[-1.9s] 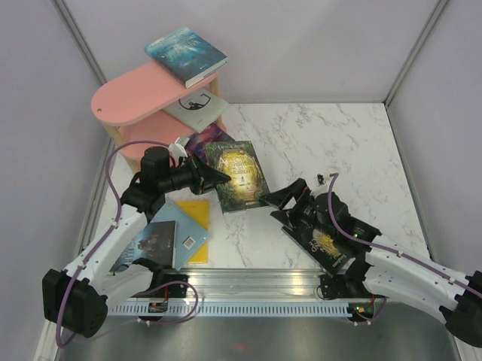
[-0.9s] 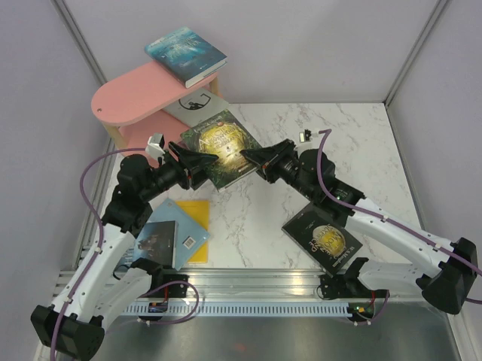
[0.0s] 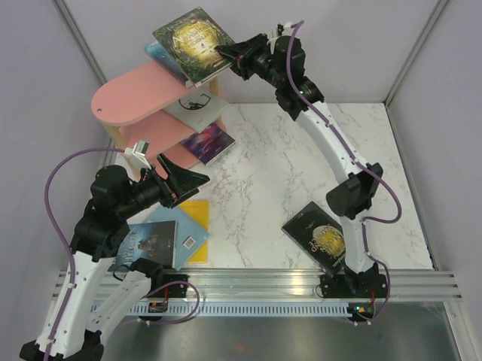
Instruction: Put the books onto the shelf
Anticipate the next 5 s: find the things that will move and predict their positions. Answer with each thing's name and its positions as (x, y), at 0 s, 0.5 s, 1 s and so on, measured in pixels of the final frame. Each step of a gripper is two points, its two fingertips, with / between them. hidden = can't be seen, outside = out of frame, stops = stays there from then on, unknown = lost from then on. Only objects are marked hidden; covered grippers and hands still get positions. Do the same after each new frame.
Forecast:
green book with gold emblem: (194, 45) (198, 51) (201, 56) (200, 56) (196, 53) (197, 53) (199, 54) (199, 54) (198, 54) (193, 52) (188, 50)
robot's left gripper: (198, 187)/(208, 177) (193, 193)/(205, 183) (194, 193)/(207, 183) (196, 196)/(208, 185) (195, 198)/(208, 187) (195, 198)/(208, 188) (196, 200)/(208, 190) stops
robot's right gripper: (218, 49)/(218, 52) (215, 47)/(217, 65) (219, 55)/(223, 76) (224, 68)/(224, 70) (217, 61)/(218, 66) (216, 65)/(219, 85) (248, 66)/(251, 87) (242, 72)/(242, 73) (228, 68)/(228, 68) (222, 62)/(222, 62) (211, 68)/(211, 68)

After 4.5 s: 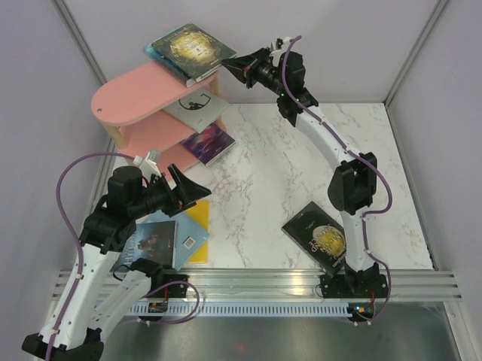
black book with gold moon: (322, 238) (322, 238) (322, 238) (322, 238) (322, 238) (319, 238) (311, 238) (292, 233) (265, 223) stops
robot's left gripper: (196, 201)/(210, 191) (196, 201)/(210, 191) (196, 201)/(210, 191) (232, 231)/(249, 224) (264, 255)/(283, 250) (281, 251)/(299, 244) (288, 248)/(304, 240) (286, 237)/(289, 235) (262, 224)/(265, 222) (262, 227)/(263, 226) (262, 228)/(263, 228)
robot's right gripper: (222, 62)/(222, 62) (211, 67)/(211, 67) (243, 73)/(244, 79) (331, 160)/(339, 172) (335, 215)/(346, 225) (333, 220)/(344, 230) (320, 222)/(329, 232) (299, 230)/(306, 239) (290, 209)/(306, 226) (284, 182)/(298, 198) (286, 179)/(291, 194)

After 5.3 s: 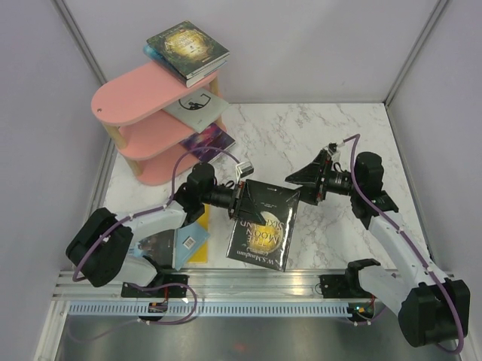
black book with gold moon: (264, 225) (264, 233) (264, 240) (264, 246) (264, 242) (267, 234) (262, 189) (243, 128) (219, 110) (205, 107) (202, 108)
robot's left gripper: (265, 224)/(266, 223) (263, 228)/(263, 227) (261, 238)/(260, 237) (265, 247)/(265, 246) (261, 233)/(266, 229) (246, 209)/(255, 205) (228, 192)/(239, 192) (163, 154)/(184, 151) (149, 164)/(173, 159) (139, 170)/(162, 164) (134, 171)/(156, 165)
robot's right gripper: (286, 179)/(288, 193) (277, 200)/(277, 203) (274, 217)/(276, 222) (270, 224)/(270, 225) (269, 221)/(270, 222) (270, 221)/(271, 221) (279, 185)/(281, 187) (259, 112)/(260, 116) (236, 100)/(237, 104) (219, 97)/(220, 101) (219, 108)/(222, 125)

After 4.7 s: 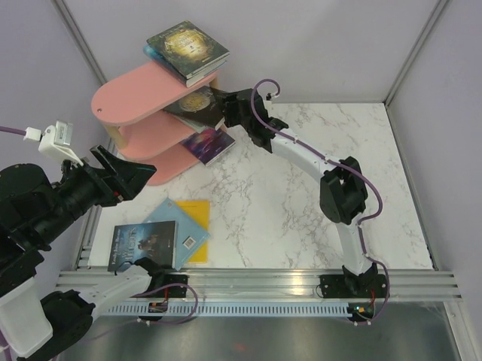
thin light blue book: (173, 233) (173, 233) (173, 233) (173, 233) (173, 233) (173, 233) (173, 233) (173, 233) (168, 233) (167, 231) (161, 230)
dark blue illustrated book: (143, 246) (143, 246) (143, 246) (143, 246) (143, 246) (143, 246) (143, 246) (143, 246) (139, 245) (137, 245) (133, 244)
robot's left gripper: (133, 171)/(155, 165) (137, 174)/(158, 167) (137, 178)/(157, 171) (137, 180)/(156, 173) (137, 180)/(157, 173) (138, 181)/(158, 174) (149, 186)/(170, 179) (151, 190)/(172, 183) stops
robot's right gripper: (218, 95)/(220, 109) (219, 108)/(223, 125) (221, 115)/(221, 116) (211, 109)/(212, 110) (206, 112)/(214, 132) (234, 124)/(247, 143) (222, 228)/(238, 236) (195, 238)/(209, 244) (189, 234)/(202, 239) (189, 232)/(202, 235) (185, 229)/(197, 233)

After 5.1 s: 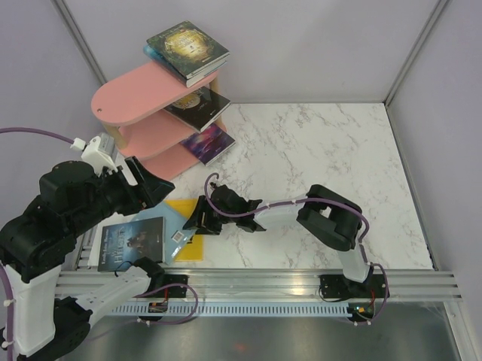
thin light blue book: (159, 229) (155, 229) (153, 228) (195, 214) (230, 192) (243, 171) (236, 152) (229, 143) (223, 143) (216, 144) (203, 140)
robot's left gripper: (153, 190)/(174, 183) (154, 191)/(175, 184) (154, 191)/(175, 185) (158, 195)/(180, 188) (178, 195)/(200, 190) (202, 193)/(220, 187) (211, 179)/(226, 171) (217, 156)/(227, 148) (220, 143)/(221, 142) (213, 145)/(213, 144) (198, 142)/(199, 141)
robot's right gripper: (184, 228)/(196, 232) (179, 226)/(188, 231) (179, 230)/(179, 230) (220, 218)/(220, 219) (252, 196)/(253, 196) (266, 183)/(267, 184) (266, 168)/(266, 169) (258, 160)/(258, 161) (258, 163)/(256, 167) (237, 168)/(236, 174) (222, 165)/(221, 169)

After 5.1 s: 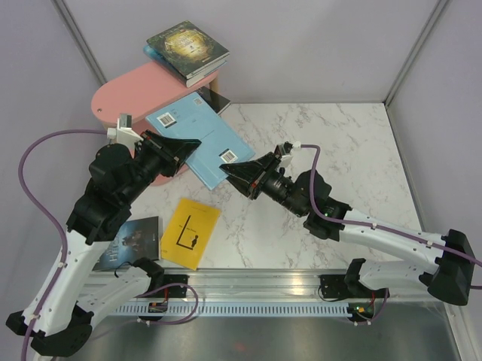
thin light blue book: (201, 140) (212, 153) (246, 165) (244, 212) (266, 238) (267, 238) (273, 237) (278, 233) (277, 233) stops
robot's left gripper: (198, 142)/(199, 141) (197, 163)/(201, 159) (183, 191)/(197, 185) (172, 198)/(188, 193) (196, 230)/(216, 225) (218, 238)/(237, 233) (239, 236)/(260, 231) (261, 198)/(282, 195) (235, 223)/(256, 220) (250, 240)/(267, 229) (263, 238)/(275, 227)
robot's right gripper: (221, 165)/(221, 168) (244, 172)/(244, 174) (270, 165)/(270, 167) (269, 168)/(269, 168) (268, 198)/(285, 212) (288, 210)/(311, 220) (283, 225)/(302, 235) (275, 242)/(294, 252) (291, 204)/(309, 217) (286, 210)/(301, 220) (281, 216)/(292, 226)

